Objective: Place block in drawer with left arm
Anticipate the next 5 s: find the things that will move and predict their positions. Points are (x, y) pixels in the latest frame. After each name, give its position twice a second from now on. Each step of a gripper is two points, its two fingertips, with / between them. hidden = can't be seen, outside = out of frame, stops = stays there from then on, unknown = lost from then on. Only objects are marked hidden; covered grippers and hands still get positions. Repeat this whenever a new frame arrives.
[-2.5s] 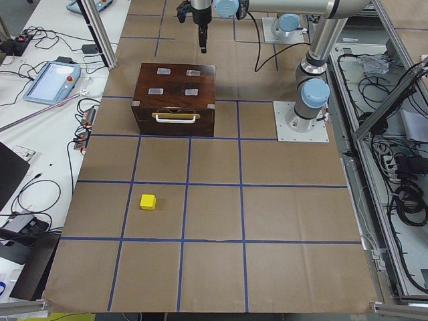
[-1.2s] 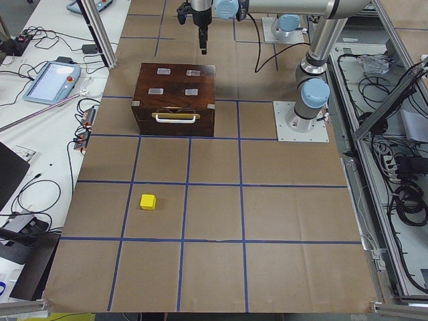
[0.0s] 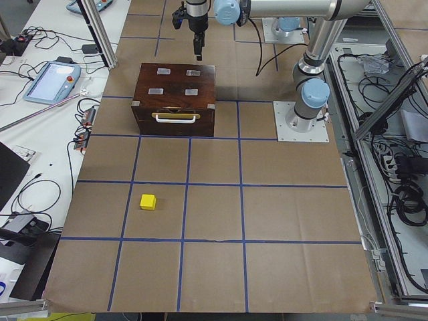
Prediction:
robot's left gripper: (199, 62)/(202, 49) (193, 86)/(195, 70) (189, 115)/(192, 98) (187, 141)/(189, 121) (177, 146)/(179, 125) (169, 139)/(172, 119) (169, 138)/(171, 117) (170, 137)/(170, 117) (169, 137)/(170, 117) (170, 138)/(171, 119) (171, 141)/(172, 121)

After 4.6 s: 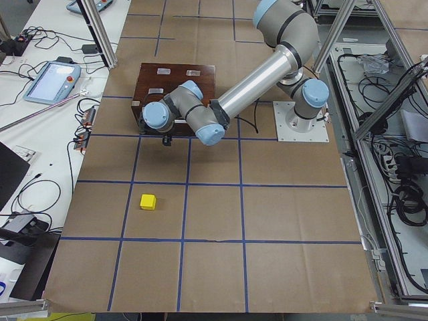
wooden drawer with white handle: (174, 102) (174, 106) (173, 111) (173, 116) (173, 121) (173, 126) (173, 129) (173, 131) stops
robot's left gripper: (170, 139)/(171, 119) (172, 141)/(173, 122) (172, 149)/(173, 130) (169, 156)/(171, 137) (169, 162)/(171, 143) (169, 171)/(172, 151) (169, 174)/(172, 154) (169, 176)/(172, 156) (158, 182)/(162, 162) (144, 203)/(149, 183) (146, 210)/(150, 190)

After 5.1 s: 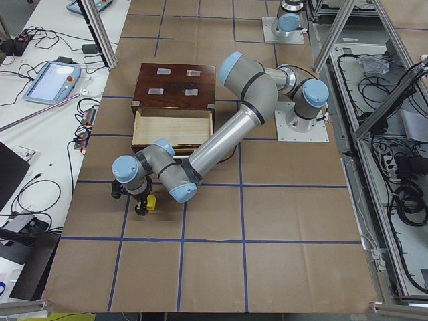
yellow block: (148, 202) (147, 199) (146, 196) (168, 151) (178, 132) stops
robot's left gripper: (146, 210)/(150, 191) (150, 210)/(152, 197) (149, 196)/(151, 184) (171, 154)/(172, 142) (183, 133)/(184, 123) (182, 139)/(182, 129) (179, 140)/(180, 128) (175, 134)/(177, 116) (182, 98)/(183, 82) (197, 60)/(197, 47) (204, 55)/(204, 42)

